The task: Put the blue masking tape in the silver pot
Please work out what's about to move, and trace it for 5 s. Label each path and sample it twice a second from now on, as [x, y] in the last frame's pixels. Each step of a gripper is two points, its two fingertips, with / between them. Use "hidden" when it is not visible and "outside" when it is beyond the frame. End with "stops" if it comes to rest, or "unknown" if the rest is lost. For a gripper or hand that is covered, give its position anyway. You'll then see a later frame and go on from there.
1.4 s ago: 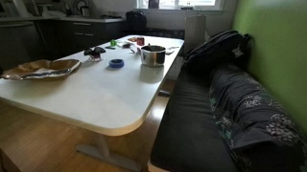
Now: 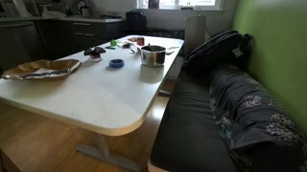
blue masking tape roll: [117, 64] [117, 64] [117, 64] [117, 64] [117, 64] [117, 64] [117, 63] [118, 62] [119, 61] [121, 47] [136, 30]
gripper: outside [98, 10]/[91, 7] [103, 24]/[97, 20] [106, 32]/[101, 30] [111, 65]/[106, 62] [113, 66]/[108, 63] [118, 64]/[115, 58] [121, 68]/[118, 62] [123, 64]/[122, 62] [123, 52]/[122, 50] [138, 35]/[138, 33]

